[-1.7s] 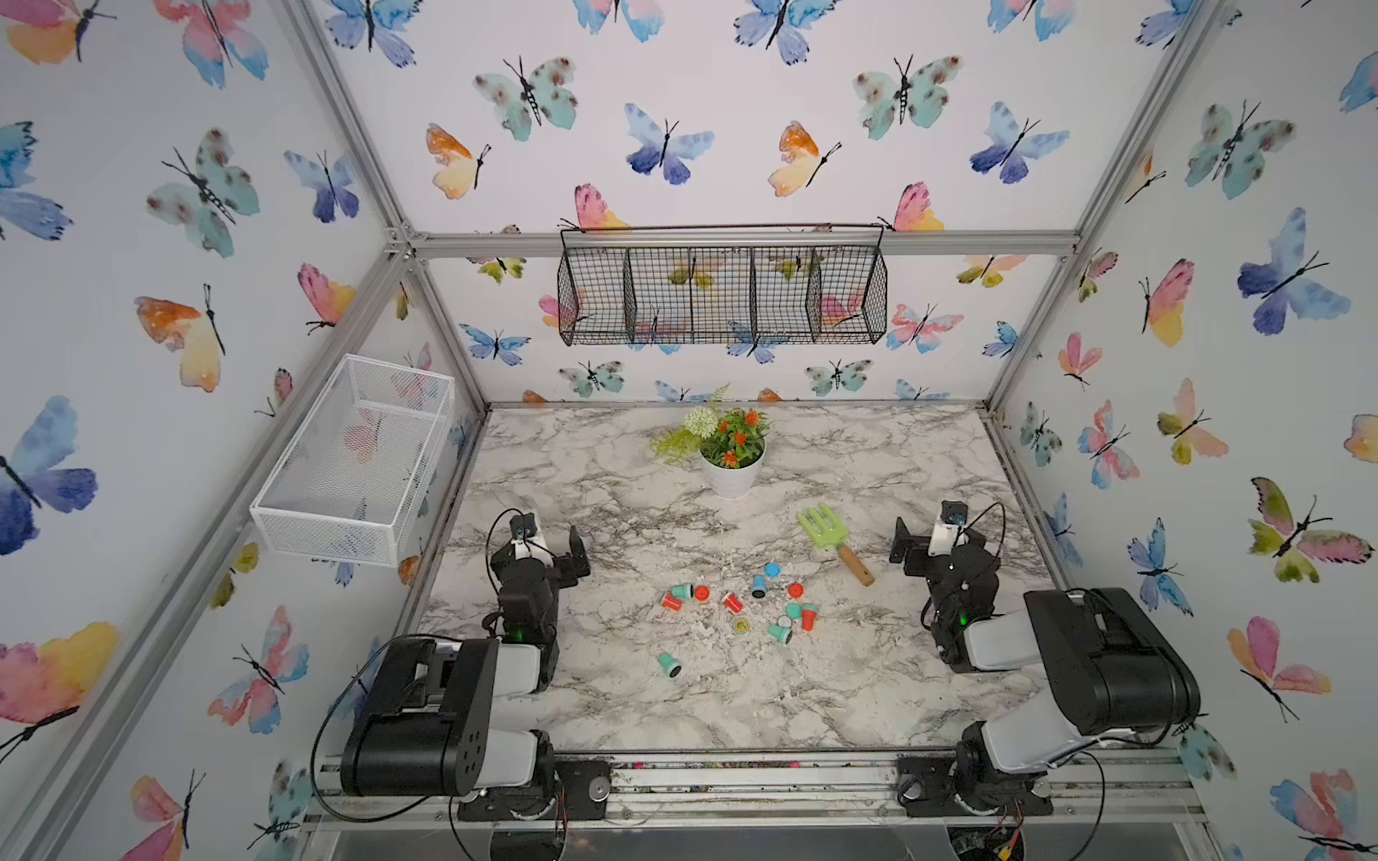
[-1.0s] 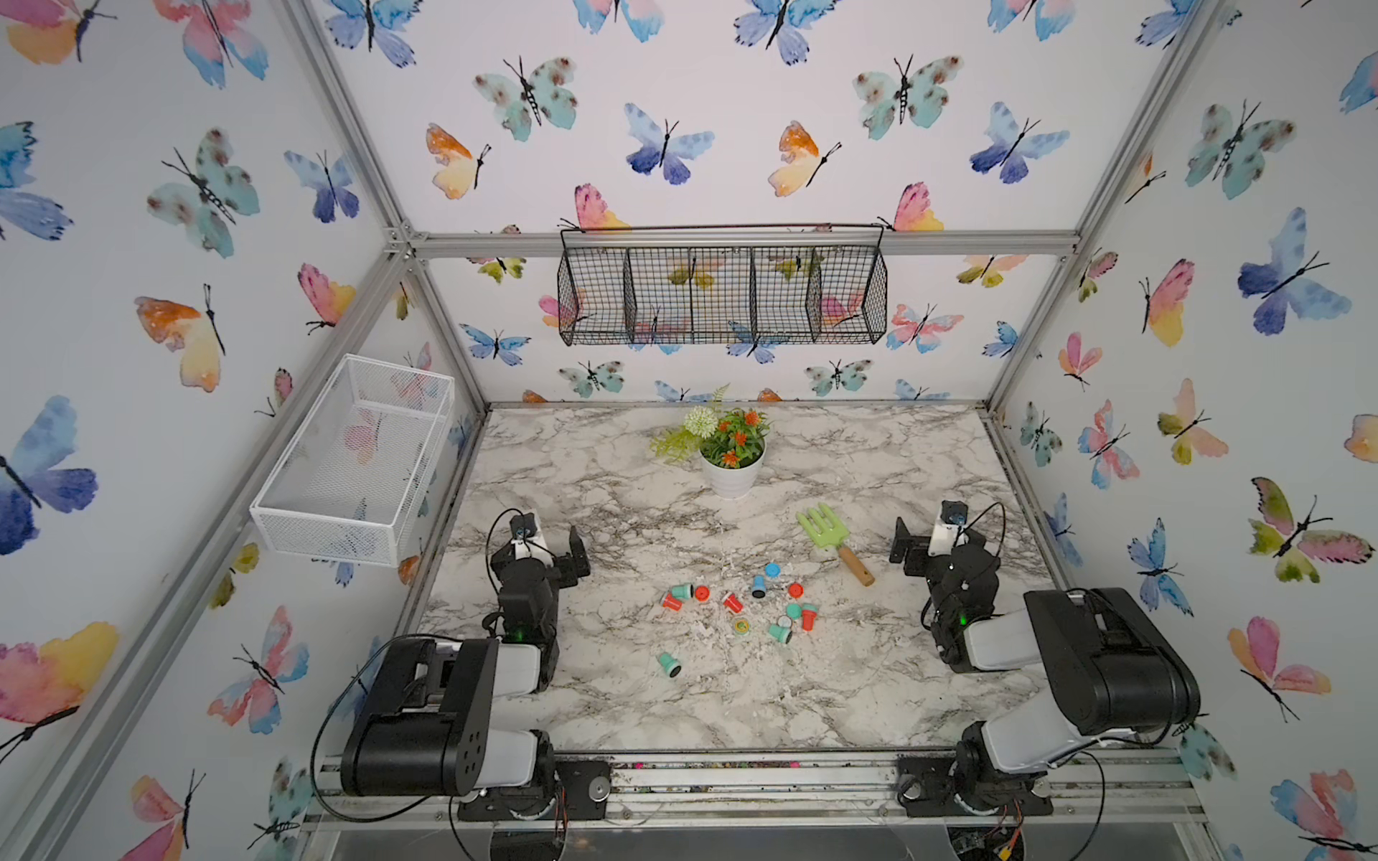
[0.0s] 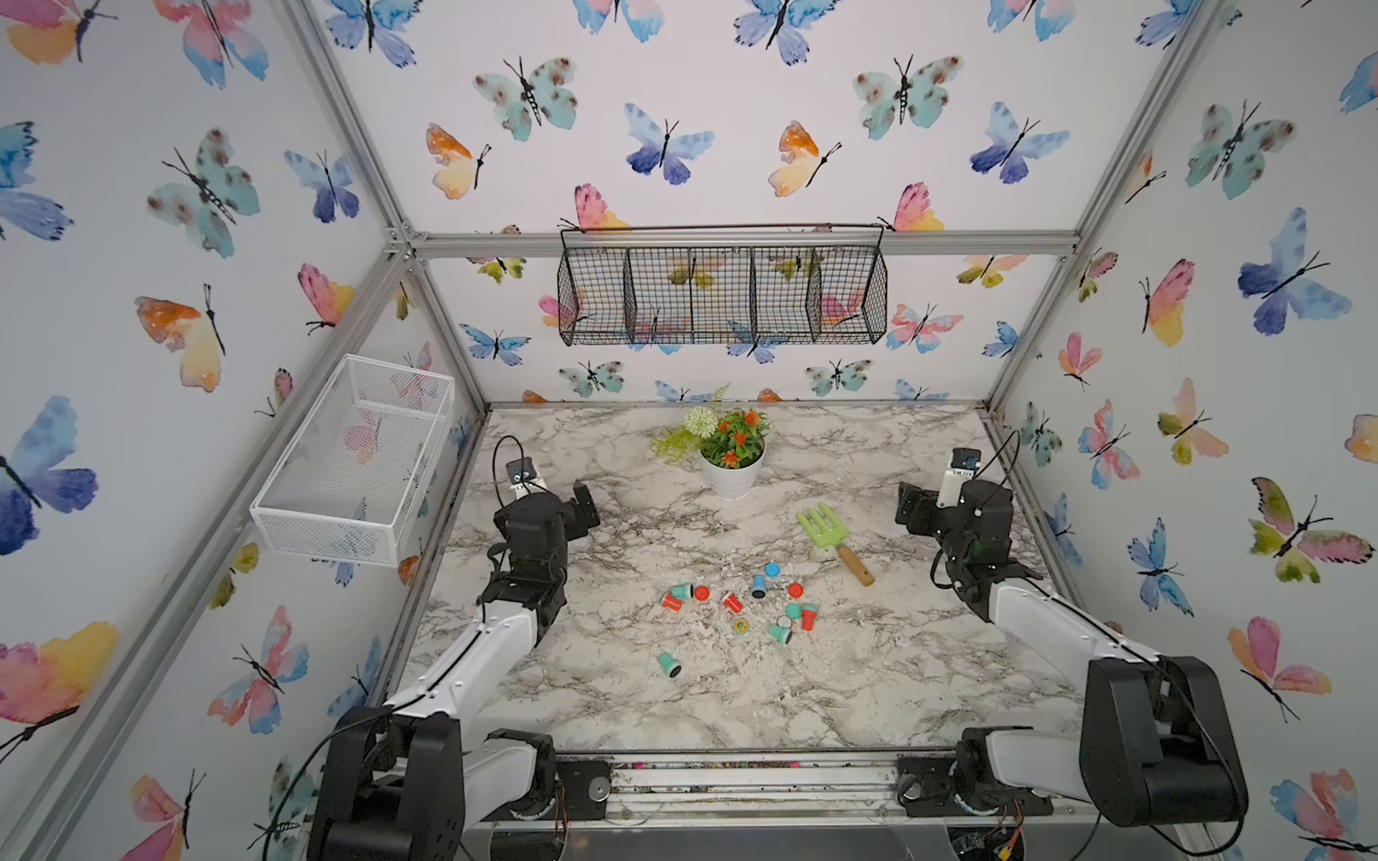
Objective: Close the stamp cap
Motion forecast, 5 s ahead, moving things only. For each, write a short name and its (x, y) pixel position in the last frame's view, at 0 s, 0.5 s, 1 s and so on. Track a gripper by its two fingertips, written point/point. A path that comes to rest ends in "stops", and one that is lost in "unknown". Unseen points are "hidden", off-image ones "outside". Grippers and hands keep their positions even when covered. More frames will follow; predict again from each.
red stamp body: (807, 618) (807, 618) (807, 618) hidden hidden hidden hidden (784, 594) (756, 596) (742, 600) (743, 605)
robot's left gripper: (522, 502)/(576, 485) (559, 492)/(614, 484) (560, 507)/(615, 500) (560, 507)/(615, 501) (560, 508)/(615, 501) (560, 508)/(615, 502) (584, 505)/(637, 503) (662, 514)/(704, 531) (713, 555)/(747, 573) (717, 572)/(744, 579) (717, 581)/(744, 589)
robot's right gripper: (902, 485)/(945, 491) (836, 534)/(869, 537) (808, 602)/(834, 604) (803, 622)/(826, 624) (804, 623)/(823, 625) (806, 619)/(819, 619) (802, 593)/(811, 588) (785, 598)/(789, 588) (747, 583)/(752, 575) (740, 607)/(745, 601) (742, 610)/(747, 604)

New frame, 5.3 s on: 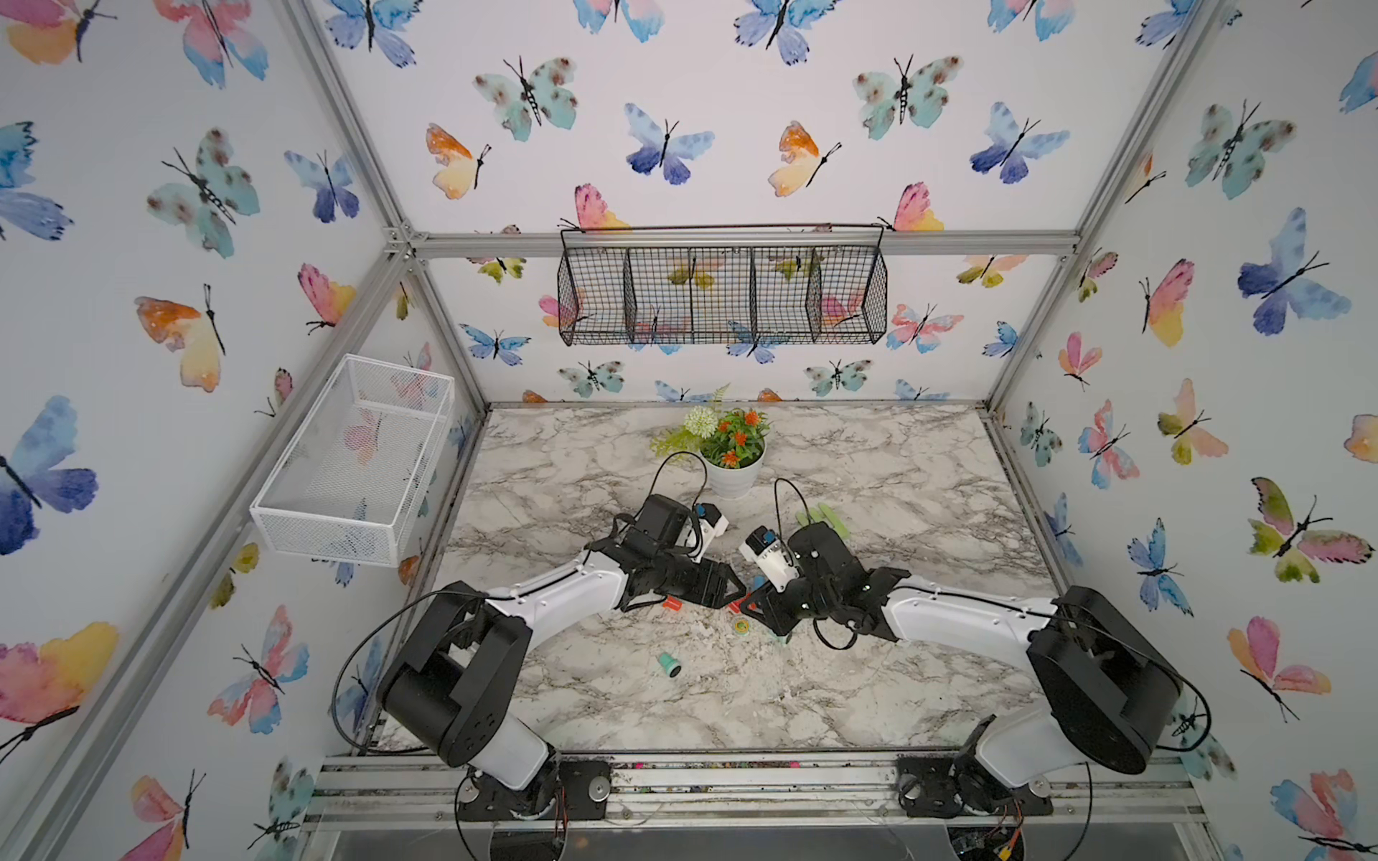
red stamp body: (743, 605) (746, 604) (754, 602) (768, 597) hidden hidden (795, 585) (796, 572) (778, 568) (767, 566) (767, 568)
red stamp cap: hidden hidden hidden (700, 592) hidden hidden hidden (721, 654) stops
robot's left gripper: (718, 585)/(744, 592) (709, 585)/(730, 591) (693, 586)/(717, 592) (707, 575)/(722, 580) (706, 584)/(707, 585) (706, 594)/(707, 595) (717, 643)/(718, 644) (724, 635)/(736, 640) (721, 553)/(748, 556) (741, 555)/(766, 556) (749, 563)/(770, 562)
robot's right gripper: (741, 608)/(747, 603) (744, 612)/(751, 607) (750, 613)/(756, 608) (767, 606)/(774, 601) (777, 601)/(785, 596) (779, 602)/(787, 597) (786, 595)/(794, 590) (800, 573)/(808, 569) (770, 577)/(774, 568) (757, 567)/(761, 556) (757, 570)/(759, 558)

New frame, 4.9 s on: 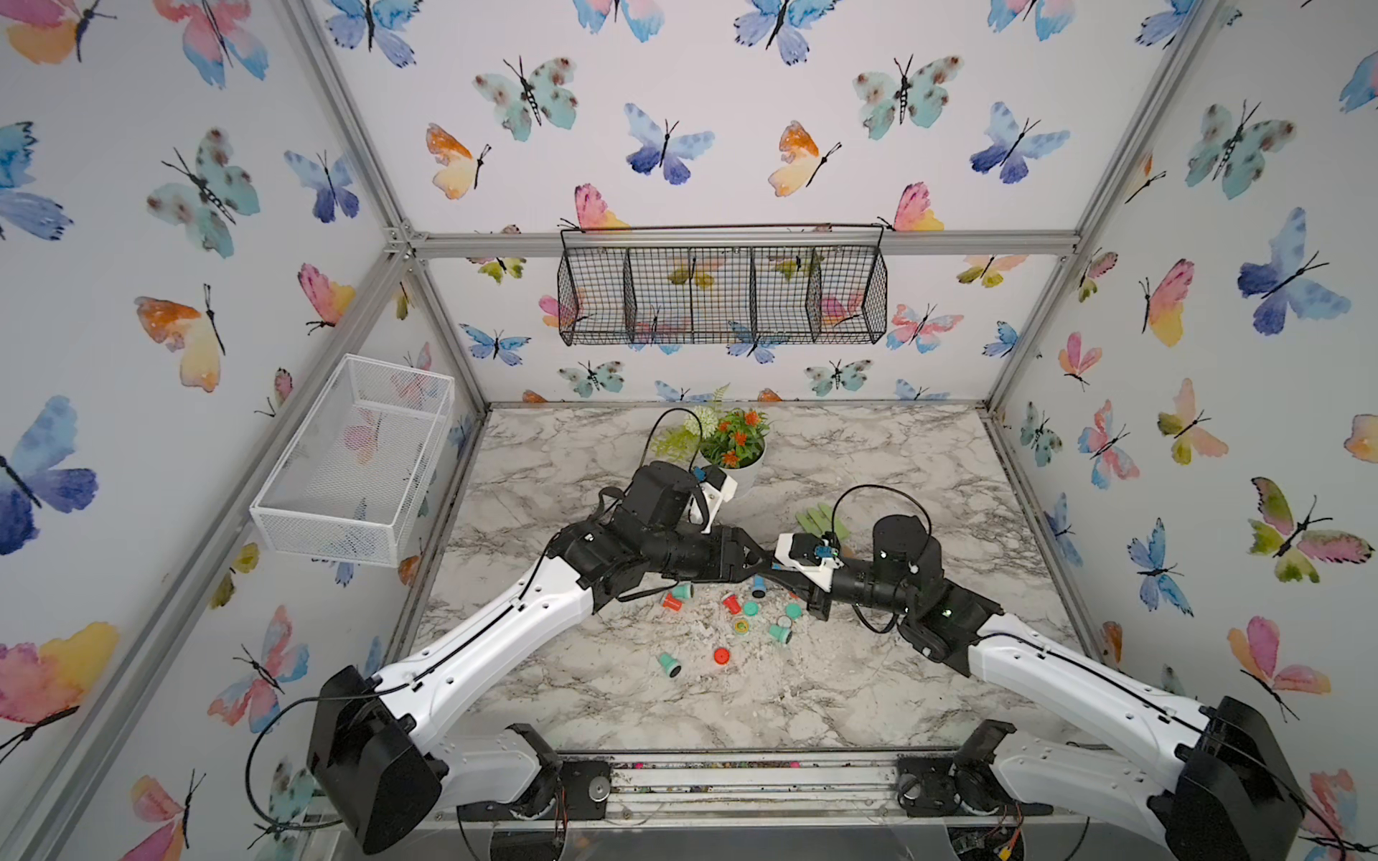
red stamp body: (767, 568) (767, 568) (784, 550) (797, 528) (800, 524) (800, 519) (799, 518) (799, 516) (799, 514) (796, 510) (778, 495)
robot's left gripper: (747, 563)/(770, 562) (756, 561)/(768, 560) (778, 536)/(786, 537) (786, 516)/(787, 522) (790, 515)/(791, 520) (790, 511)/(793, 515) (789, 511)/(792, 515) (789, 511)/(792, 514) (789, 507)/(791, 511) (788, 505)/(791, 509) (731, 462)/(745, 464)
robot's right gripper: (757, 569)/(759, 558) (757, 571)/(759, 560) (777, 564)/(787, 535) (802, 540)/(811, 502) (788, 534)/(793, 500) (784, 527)/(788, 504) (787, 524)/(791, 502) (787, 523)/(792, 498) (785, 519)/(790, 496) (786, 515)/(789, 499) (777, 506)/(780, 492)

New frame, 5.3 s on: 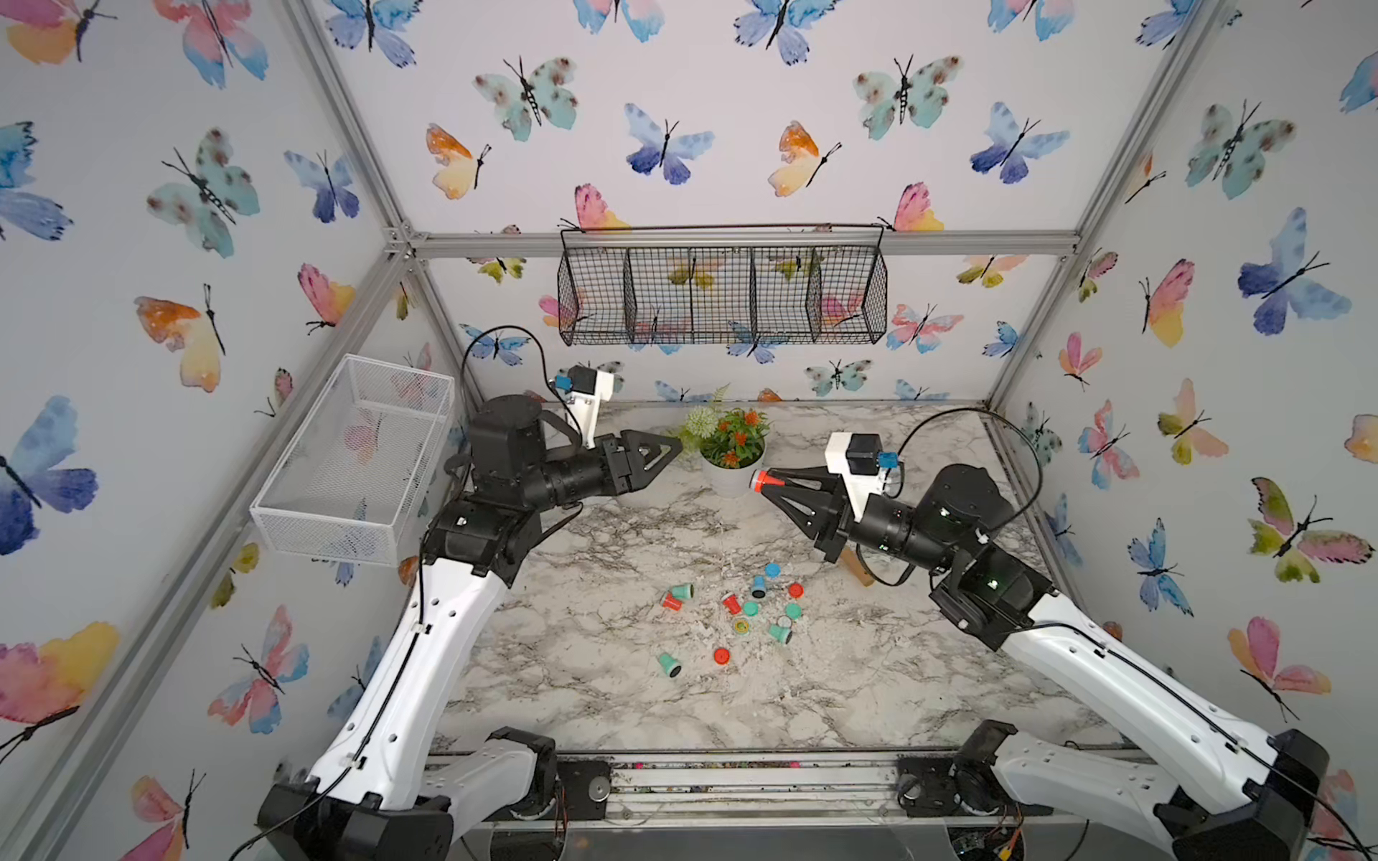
red stamp body: (762, 480) (728, 534) hidden hidden hidden hidden hidden hidden hidden hidden hidden
robot's left gripper: (660, 446)/(679, 443) (595, 488)/(623, 483) (586, 512)/(615, 507) stops
robot's right gripper: (765, 486)/(769, 475) (717, 532)/(724, 528) (715, 611)/(724, 608) (719, 646)/(728, 642) (721, 651)/(729, 647) (715, 651)/(724, 646) (713, 651)/(722, 647) (714, 652)/(723, 648) (720, 657)/(728, 652) stops

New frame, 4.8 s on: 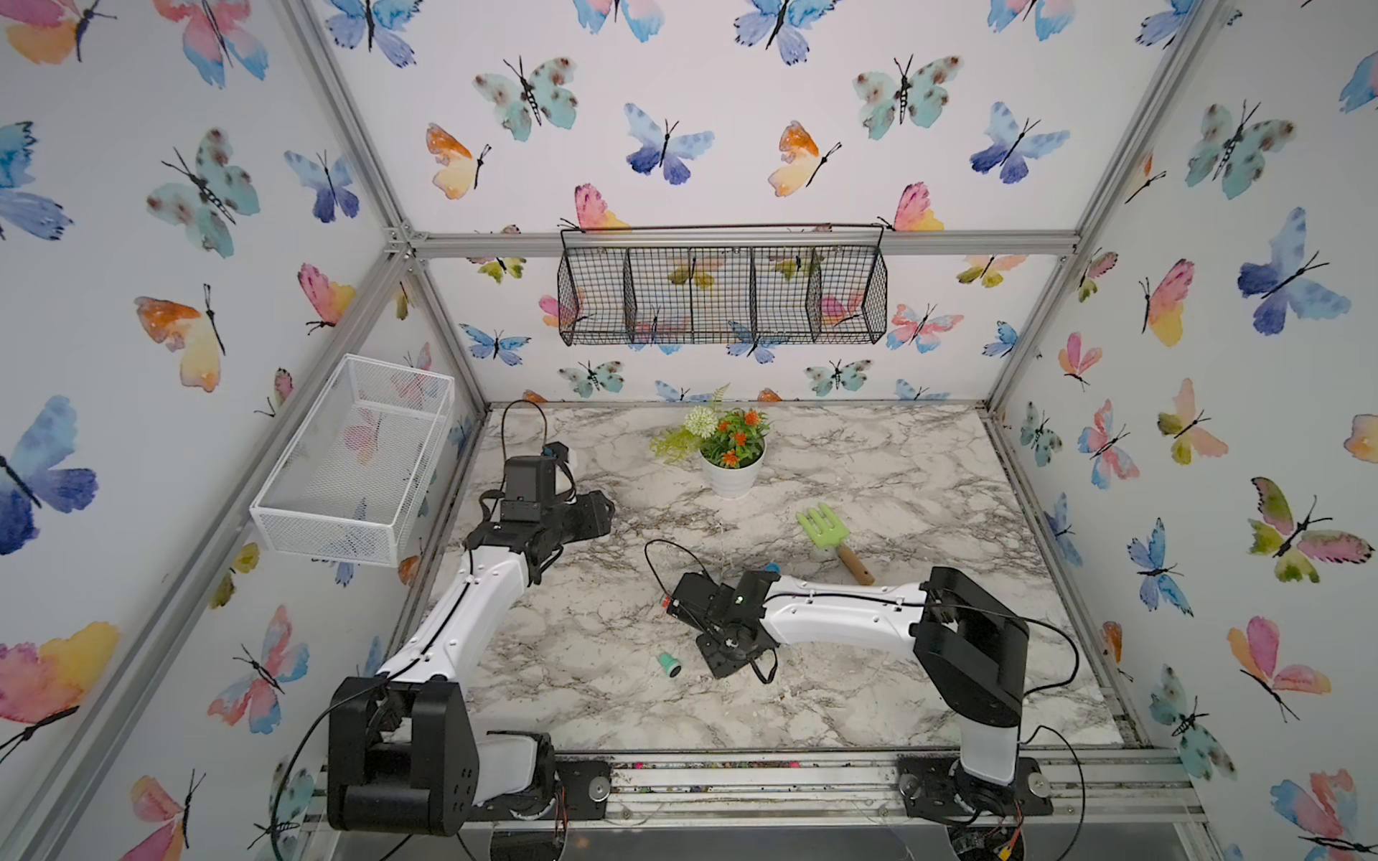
robot's right gripper: (727, 660)/(735, 655) (728, 663)/(736, 658) (728, 663)/(737, 659) (727, 661)/(735, 657) (733, 623)/(741, 619) (788, 578)/(797, 576) (811, 564)/(819, 562) (801, 548)/(810, 546) (796, 542)/(811, 538) (801, 530)/(817, 527) (744, 603)/(757, 597)

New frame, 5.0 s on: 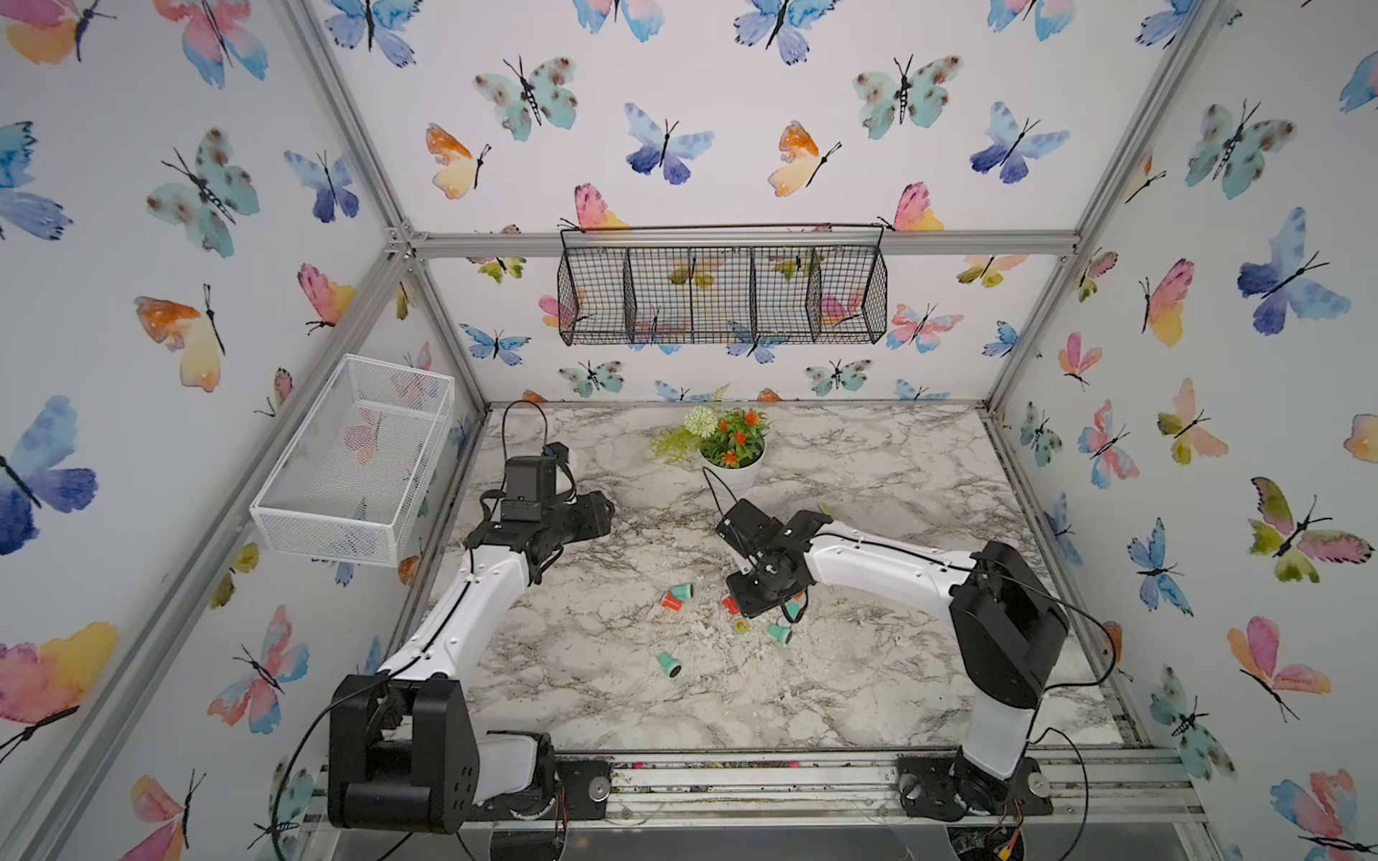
red stamp body: (732, 603) hidden hidden hidden hidden (735, 571) stops
robot's left gripper: (584, 513)/(613, 508) (584, 513)/(613, 508) (584, 513)/(613, 508) (584, 513)/(613, 508) (610, 510)/(637, 503) (699, 526)/(726, 524) (713, 541)/(734, 539) (719, 560)/(741, 559) (725, 563)/(744, 563) (727, 566)/(744, 566) (734, 554)/(747, 555)
robot's right gripper: (743, 603)/(757, 597) (726, 610)/(740, 604) (725, 611)/(737, 606) (726, 611)/(734, 607) (722, 595)/(729, 589) (733, 580)/(738, 571) (729, 577)/(734, 567) (728, 575)/(732, 565) (727, 574)/(731, 564) (729, 577)/(733, 566) (734, 573)/(742, 553)

